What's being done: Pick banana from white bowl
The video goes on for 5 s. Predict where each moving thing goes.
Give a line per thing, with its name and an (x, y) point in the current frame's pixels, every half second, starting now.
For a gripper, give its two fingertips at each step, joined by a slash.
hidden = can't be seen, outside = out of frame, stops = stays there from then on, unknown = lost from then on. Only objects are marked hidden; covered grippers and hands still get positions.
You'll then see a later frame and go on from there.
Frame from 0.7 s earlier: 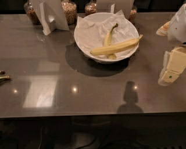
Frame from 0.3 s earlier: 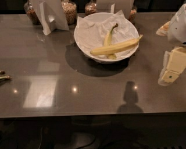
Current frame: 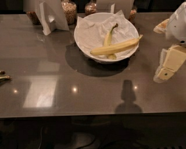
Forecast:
robot gripper: (157, 81)/(155, 30) (145, 73)/(147, 24) (136, 65)/(138, 19) (126, 58)/(128, 20) (116, 47)/(116, 27) (112, 51)/(112, 30) (110, 55)/(109, 33) (110, 56)/(110, 36) (111, 57)/(110, 38) (112, 57)/(111, 40) (115, 54)/(114, 40)

